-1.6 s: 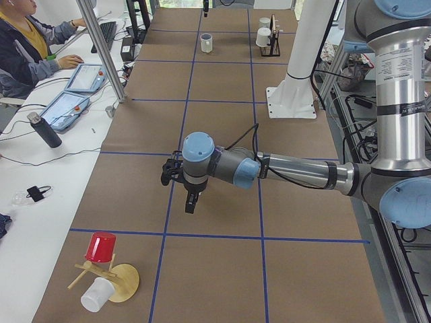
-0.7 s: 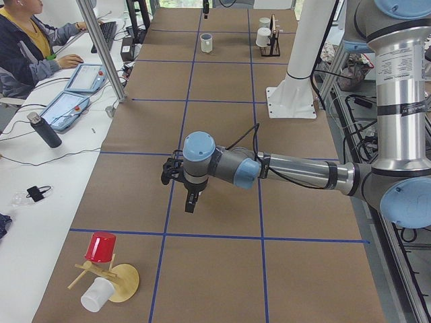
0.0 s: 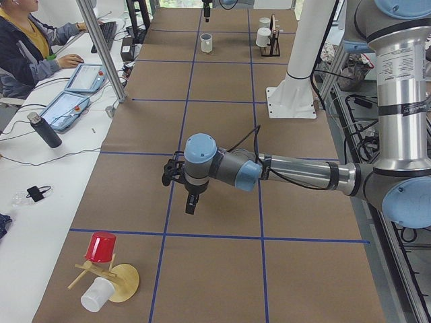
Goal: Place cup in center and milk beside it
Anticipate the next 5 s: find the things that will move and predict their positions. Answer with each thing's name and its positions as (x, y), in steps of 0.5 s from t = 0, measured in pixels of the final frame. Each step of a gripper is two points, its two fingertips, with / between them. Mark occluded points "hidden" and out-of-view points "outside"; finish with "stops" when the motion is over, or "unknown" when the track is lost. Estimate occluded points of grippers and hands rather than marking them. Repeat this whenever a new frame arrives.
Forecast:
white cup: (206, 43) (206, 43) (206, 43) (204, 42) (201, 42) (202, 61) (203, 76) (203, 83) (203, 91) (203, 94) (203, 94)
robot's right gripper: (206, 24)/(204, 19) (206, 33)/(204, 28) (205, 39)/(203, 34) (204, 39)/(203, 38) (200, 37)/(200, 37) (198, 52)/(198, 52) (204, 74)/(204, 73) (208, 86)/(208, 85) (204, 87)/(204, 87) (202, 89)/(202, 88) (197, 76)/(198, 70)

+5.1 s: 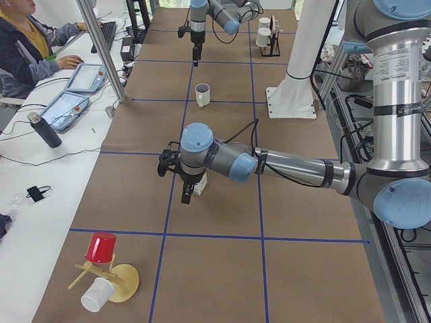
blue and white milk carton: (195, 176) (195, 176) (195, 176) (195, 176) (195, 176) (195, 173) (195, 169) (195, 160) (192, 132) (192, 109) (192, 98)
robot's left gripper: (186, 202)/(192, 180) (180, 175)/(187, 156) (182, 168)/(191, 152) (184, 169)/(193, 153) (184, 171)/(193, 155) (184, 174)/(192, 158) (185, 172)/(192, 158) (186, 158)/(190, 146) (183, 123)/(184, 112) (190, 97)/(190, 88) (188, 91)/(188, 83)
robot's right gripper: (196, 69)/(198, 63) (198, 50)/(200, 44) (202, 46)/(202, 38) (203, 46)/(202, 38) (203, 46)/(203, 39) (203, 46)/(203, 38) (204, 45)/(203, 37) (203, 41)/(203, 33) (205, 29)/(204, 21) (208, 18)/(207, 10) (211, 16)/(210, 9)

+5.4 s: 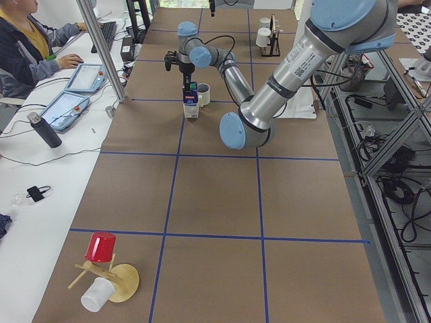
robot's left gripper: (187, 94)/(187, 86) (189, 96)/(189, 87) (189, 95)/(189, 83) (183, 91)/(183, 78) (181, 118)/(182, 104) (179, 159)/(186, 142) (185, 191)/(194, 172) (184, 194)/(194, 175) (183, 189)/(192, 170) (190, 181)/(197, 162) (195, 192)/(202, 173)

